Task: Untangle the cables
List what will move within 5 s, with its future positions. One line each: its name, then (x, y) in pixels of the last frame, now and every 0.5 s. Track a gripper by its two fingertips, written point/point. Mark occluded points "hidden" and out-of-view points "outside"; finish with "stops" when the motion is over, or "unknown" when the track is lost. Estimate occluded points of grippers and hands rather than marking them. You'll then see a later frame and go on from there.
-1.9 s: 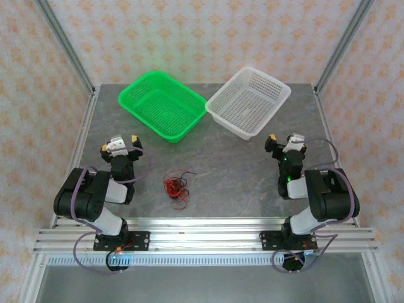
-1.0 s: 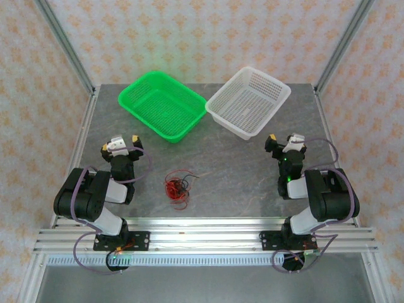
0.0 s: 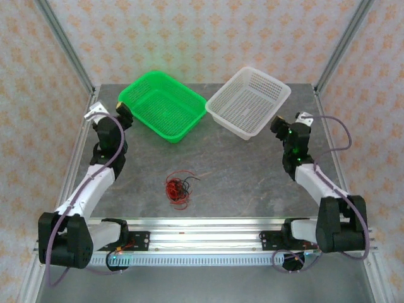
red cable: (176, 189) (177, 190) (178, 191) (181, 193) (194, 188) (215, 178) (213, 177) (213, 177) (217, 177) (219, 178) (220, 179)
black cable: (181, 188) (181, 189) (182, 189) (184, 189) (197, 183) (217, 175) (213, 175) (213, 175) (216, 173) (217, 174) (218, 176)
robot's left gripper: (103, 115)/(119, 105) (144, 162)/(161, 157) (158, 198)/(175, 196) (166, 193)/(182, 190) (185, 184)/(197, 182) (205, 165)/(222, 163) (173, 149)/(192, 145) (166, 156)/(182, 152) (175, 157)/(189, 154) (196, 165)/(210, 165) (206, 167)/(218, 169)
robot's right gripper: (280, 118)/(296, 126) (261, 131)/(281, 139) (255, 143)/(275, 150) (254, 143)/(274, 151) (255, 146)/(274, 154) (246, 152)/(264, 160) (214, 170)/(233, 173) (208, 171)/(226, 173) (219, 170)/(222, 170) (225, 170)/(226, 170) (226, 170)/(227, 170)

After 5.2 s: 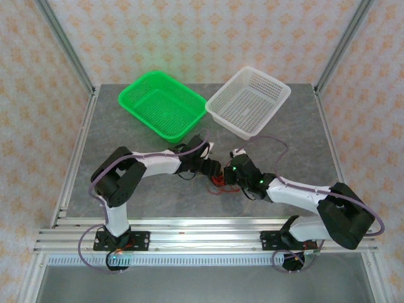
red cable: (220, 179) (218, 179) (212, 177) (206, 177) (205, 176) (206, 174) (207, 173) (209, 171) (210, 169) (210, 169) (206, 170)
black cable: (218, 176) (217, 176) (212, 175) (206, 175) (205, 174) (206, 173) (207, 171) (209, 169) stops
robot's left gripper: (209, 168)/(219, 170) (213, 172)/(213, 172) (199, 168)/(200, 168) (194, 169)/(195, 169) (194, 170)/(194, 170) (194, 171)/(194, 171) (191, 174)/(198, 171) (191, 173)/(203, 171) (201, 174)/(207, 173) (203, 171)/(203, 171) (199, 175)/(200, 175)
robot's right gripper: (226, 170)/(227, 170) (229, 170)/(230, 170) (225, 170)/(228, 172) (207, 167)/(224, 174) (204, 178)/(221, 180) (207, 176)/(213, 177) (214, 176)/(215, 176) (217, 173)/(218, 172) (217, 172)/(218, 171) (217, 171)/(218, 171) (211, 178)/(219, 179)

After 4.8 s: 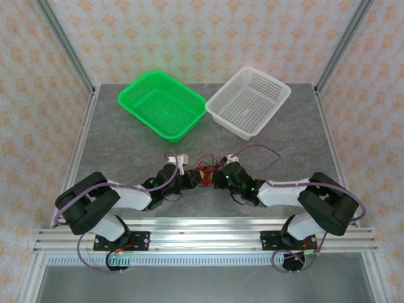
red cable: (208, 170) (205, 169) (201, 163) (200, 167) (196, 165) (195, 163) (194, 161) (195, 159) (200, 151) (202, 153) (204, 157)
black cable: (210, 168) (206, 167) (202, 162) (200, 167) (196, 164) (195, 161) (195, 158) (197, 156) (200, 151) (202, 154) (203, 157)
robot's left gripper: (201, 173)/(202, 173) (198, 173)/(199, 173) (194, 166)/(195, 166) (191, 171)/(192, 171) (187, 168)/(188, 168) (185, 165)/(186, 165) (187, 163)/(188, 163) (186, 165)/(191, 165) (183, 157)/(194, 156) (186, 159)/(194, 158) (191, 158)/(191, 158)
robot's right gripper: (214, 174)/(216, 174) (206, 173)/(223, 178) (203, 167)/(217, 180) (201, 156)/(211, 171) (199, 155)/(206, 168) (195, 154)/(203, 168) (194, 156)/(198, 164) (197, 158)/(198, 159) (202, 149)/(203, 149) (200, 152)/(202, 151) (203, 157)/(204, 156)

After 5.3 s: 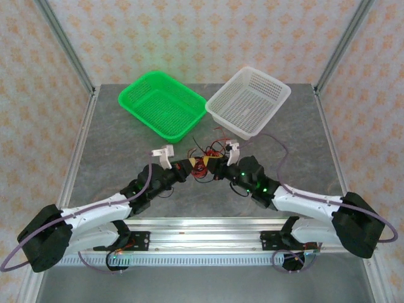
red cable: (205, 159) (198, 167) (193, 162) (191, 160) (188, 157) (185, 155) (189, 151) (194, 146) (196, 145) (199, 147) (201, 148)
black cable: (204, 159) (196, 166) (193, 161) (191, 158) (189, 155) (186, 154) (189, 149) (194, 143) (196, 142) (198, 143) (200, 145)
robot's left gripper: (192, 159)/(192, 159) (182, 164)/(182, 164) (179, 160)/(179, 160) (183, 158)/(183, 158) (181, 156)/(181, 156) (183, 158)/(183, 158) (163, 162)/(167, 161) (162, 161)/(177, 159) (158, 148)/(175, 144) (166, 143)/(176, 141) (183, 155)/(189, 151)
robot's right gripper: (207, 157)/(208, 157) (209, 152)/(218, 155) (206, 162)/(217, 171) (190, 158)/(199, 170) (189, 154)/(194, 163) (188, 156)/(188, 156) (198, 149)/(198, 149) (200, 143)/(200, 143) (200, 142)/(200, 142) (203, 143)/(203, 143) (203, 144)/(204, 143)

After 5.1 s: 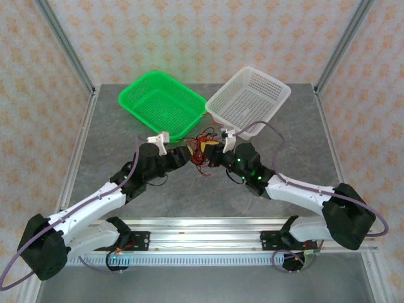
red cable: (202, 148) (203, 148) (205, 153) (208, 156) (205, 161) (199, 166) (198, 165) (201, 162) (214, 163) (225, 166) (226, 165)
black cable: (201, 145) (201, 146) (205, 149) (208, 153) (206, 159) (201, 164) (199, 164) (200, 163) (211, 164) (222, 166) (224, 164)
robot's left gripper: (185, 153)/(191, 150) (188, 156)/(193, 154) (195, 154)/(195, 154) (188, 150)/(188, 150) (183, 156)/(183, 156) (184, 161)/(184, 161) (183, 161)/(183, 161) (181, 161)/(181, 161) (166, 169)/(171, 167) (185, 163)/(195, 165) (205, 174)/(216, 179)
robot's right gripper: (203, 144)/(204, 144) (203, 143)/(203, 143) (207, 146)/(207, 146) (220, 153)/(220, 154) (225, 163)/(225, 163) (216, 161)/(226, 168) (199, 167)/(208, 179) (207, 162)/(207, 162) (230, 154)/(230, 154) (236, 160)/(236, 160) (236, 159)/(236, 160)

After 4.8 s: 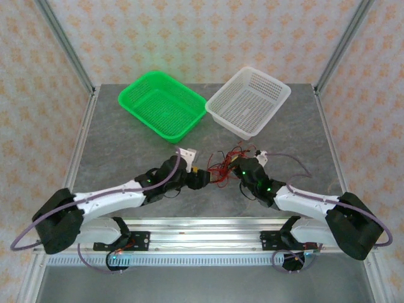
red cable: (225, 166) (227, 164) (229, 163) (228, 162) (221, 163) (215, 164) (214, 166) (219, 170) (220, 169) (227, 167) (227, 167)
robot's left gripper: (197, 169)/(210, 173) (211, 173)/(222, 177) (217, 171)/(221, 172) (209, 167)/(209, 167) (184, 160)/(184, 160) (171, 159)/(171, 159) (163, 163)/(178, 161) (173, 168)/(188, 166) (189, 189)/(203, 184) (204, 183)/(212, 179) (198, 168)/(198, 168)
robot's right gripper: (236, 159)/(236, 160) (236, 159)/(236, 160) (236, 160)/(236, 160) (243, 158)/(243, 158) (249, 164)/(250, 164) (248, 161)/(248, 161) (247, 164)/(247, 164) (246, 169)/(246, 169) (246, 168)/(246, 168) (245, 169)/(245, 169) (251, 169)/(251, 170)

